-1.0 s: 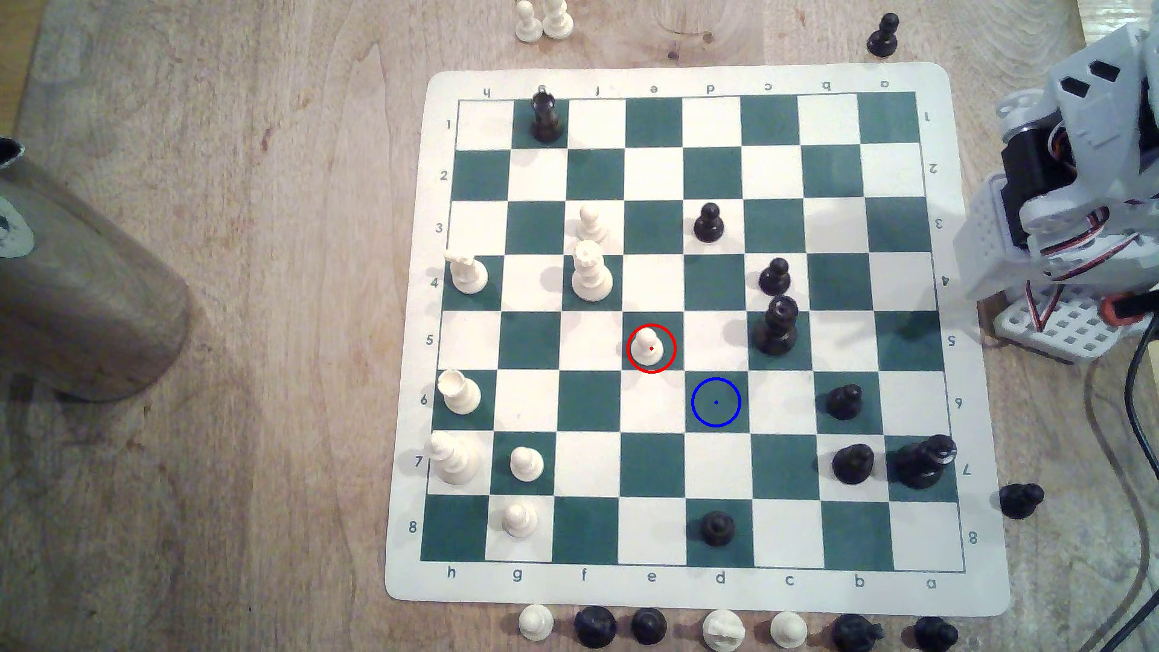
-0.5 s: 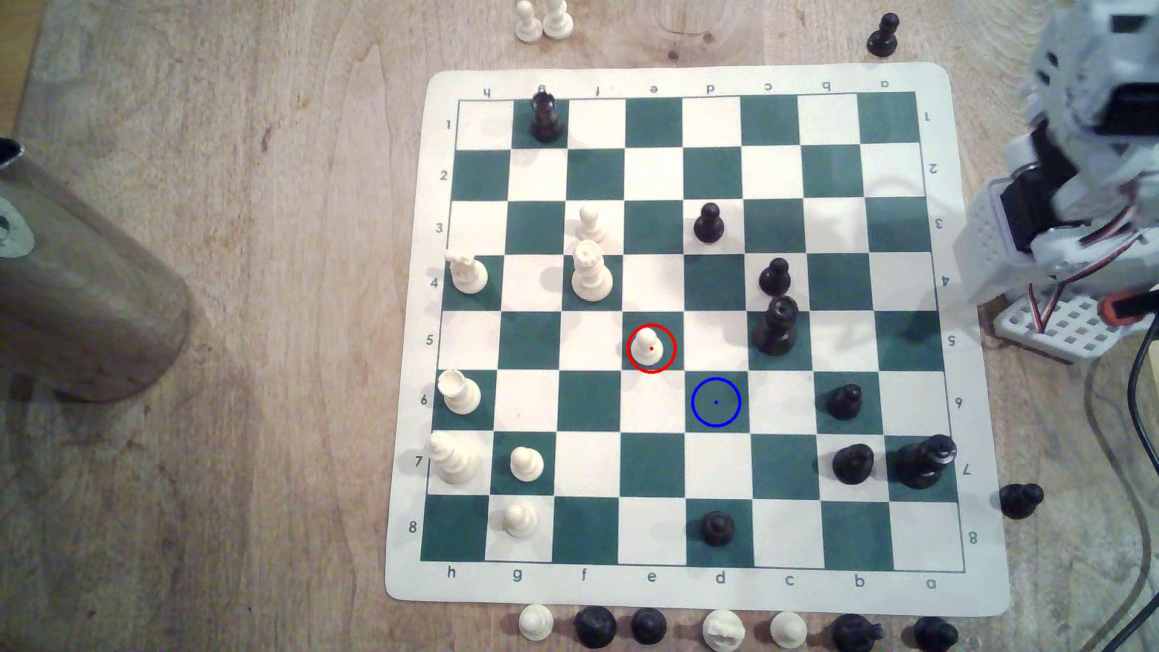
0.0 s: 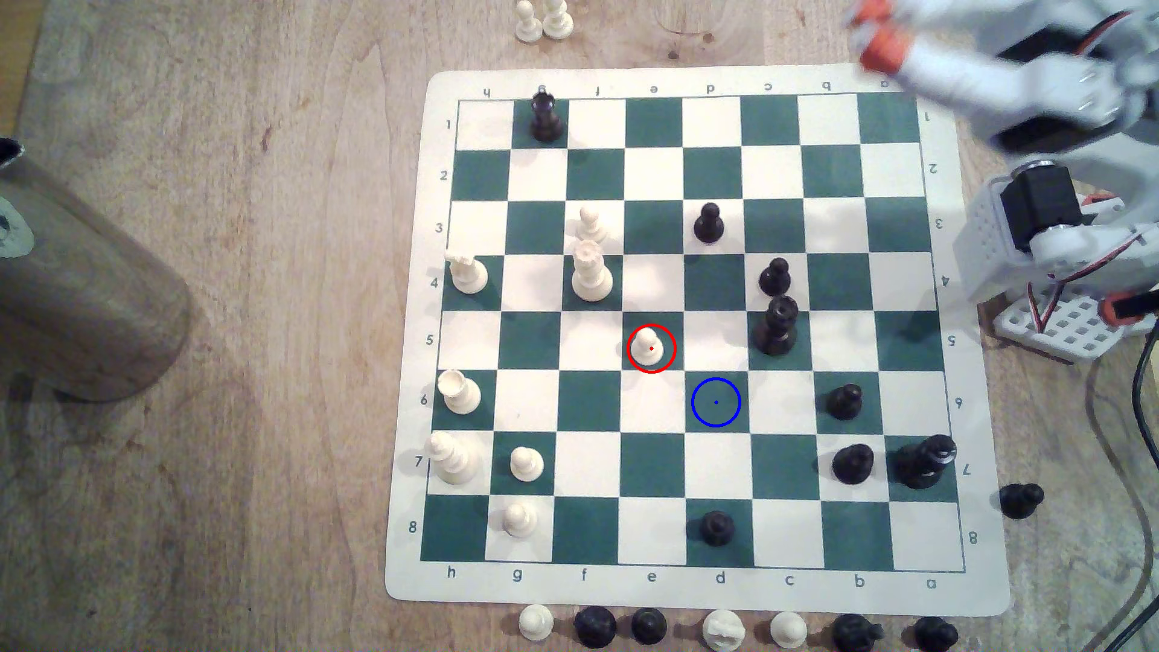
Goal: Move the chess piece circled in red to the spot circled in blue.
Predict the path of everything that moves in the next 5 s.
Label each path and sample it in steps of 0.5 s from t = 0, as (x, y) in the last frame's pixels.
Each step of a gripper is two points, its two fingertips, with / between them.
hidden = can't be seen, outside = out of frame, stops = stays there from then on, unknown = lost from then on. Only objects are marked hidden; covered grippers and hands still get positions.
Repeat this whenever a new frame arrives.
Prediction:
white pawn: (646, 346) (646, 346) (646, 346) (646, 346) (646, 346) (646, 346) (647, 346) (648, 345) (648, 344) (666, 340) (693, 369)
gripper: (822, 89)/(822, 86) (748, 249)/(745, 241) (682, 287)/(680, 263) (656, 300)/(659, 262) (648, 330)/(650, 300) (643, 347)/(644, 318) (639, 350)/(641, 324) (636, 352)/(637, 334) (642, 349)/(643, 339) (664, 355)/(663, 344) (716, 407)/(714, 396)

